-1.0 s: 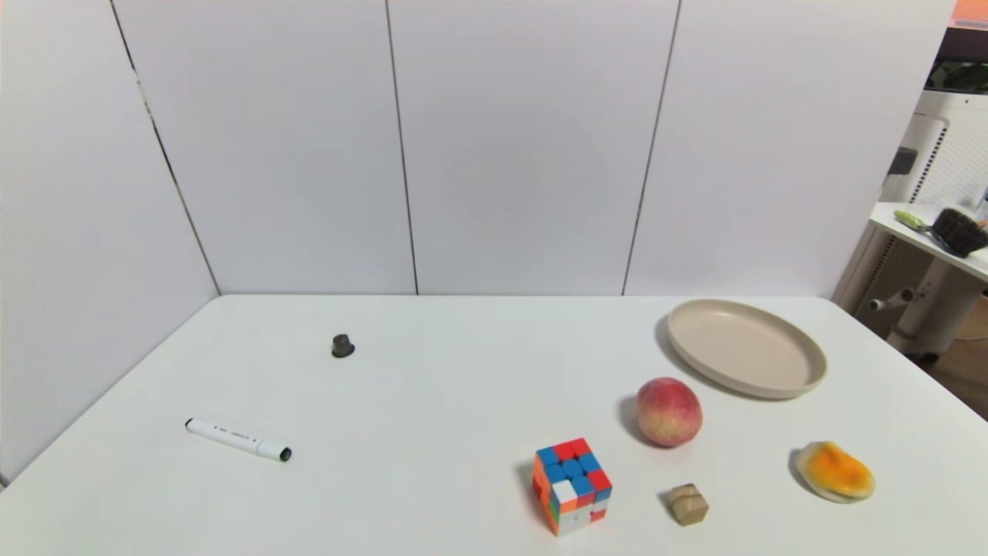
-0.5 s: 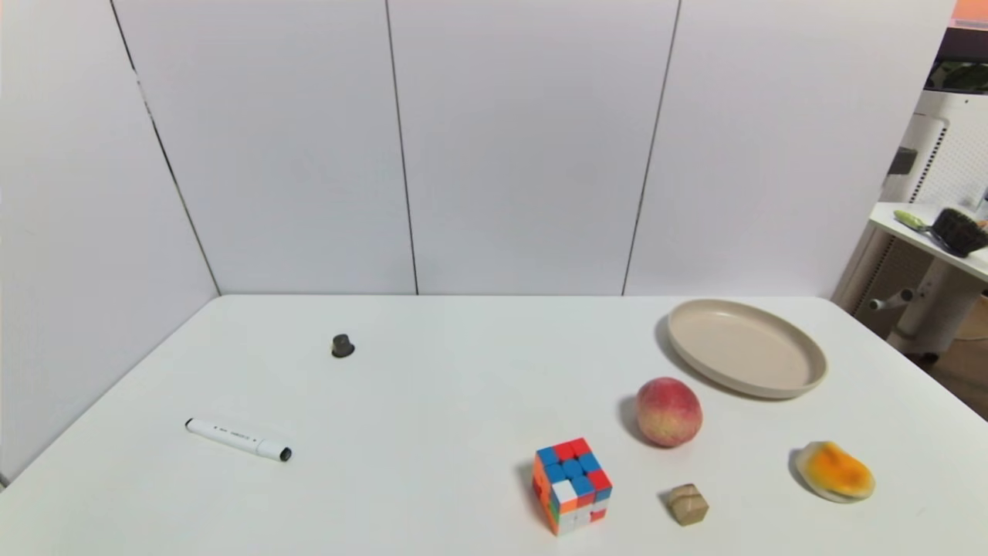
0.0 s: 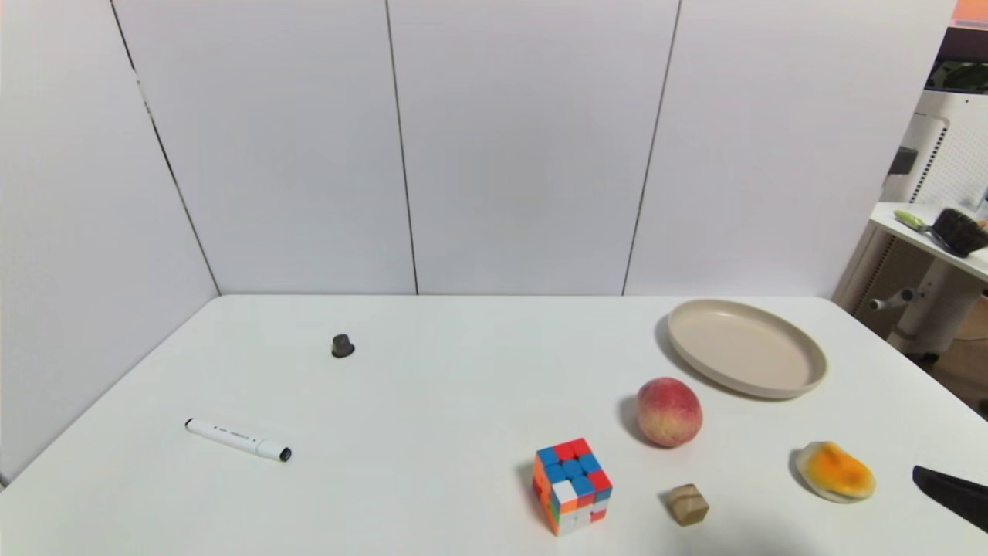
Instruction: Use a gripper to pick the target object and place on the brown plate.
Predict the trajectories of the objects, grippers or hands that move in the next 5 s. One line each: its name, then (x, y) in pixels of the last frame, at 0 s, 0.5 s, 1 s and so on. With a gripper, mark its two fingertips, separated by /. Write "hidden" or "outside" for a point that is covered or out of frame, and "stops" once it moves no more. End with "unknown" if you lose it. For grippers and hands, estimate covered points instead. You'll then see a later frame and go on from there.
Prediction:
small wooden cube: (687, 504) (687, 504) (687, 504) (687, 504) (687, 504) (687, 504) (687, 504) (689, 505) (699, 489) (741, 367) (750, 316)
robot's right gripper: (920, 467)/(986, 405) outside/(878, 487) (726, 497)/(801, 471) (686, 483)/(769, 467) (670, 504)/(745, 477) (662, 510)/(735, 482) (657, 505)/(731, 478) (675, 500)/(715, 486) (690, 493)/(703, 488) (734, 359)/(748, 357) (749, 305)/(762, 305)

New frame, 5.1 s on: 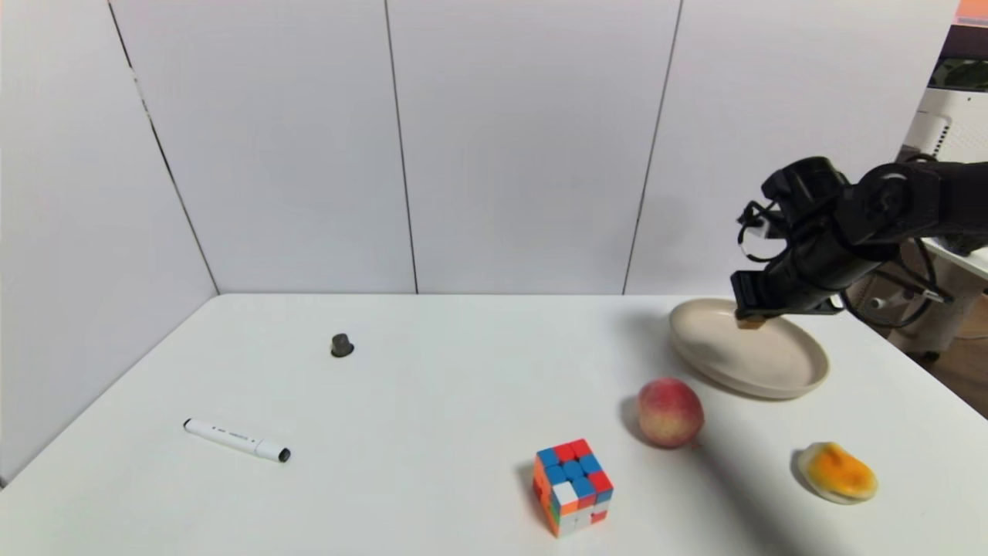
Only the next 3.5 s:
small wooden cube: (749, 317) (709, 334) stops
robot's right gripper: (746, 311)/(759, 311) (720, 321)/(767, 321) (790, 266)/(867, 267) (953, 432)/outside outside outside outside outside

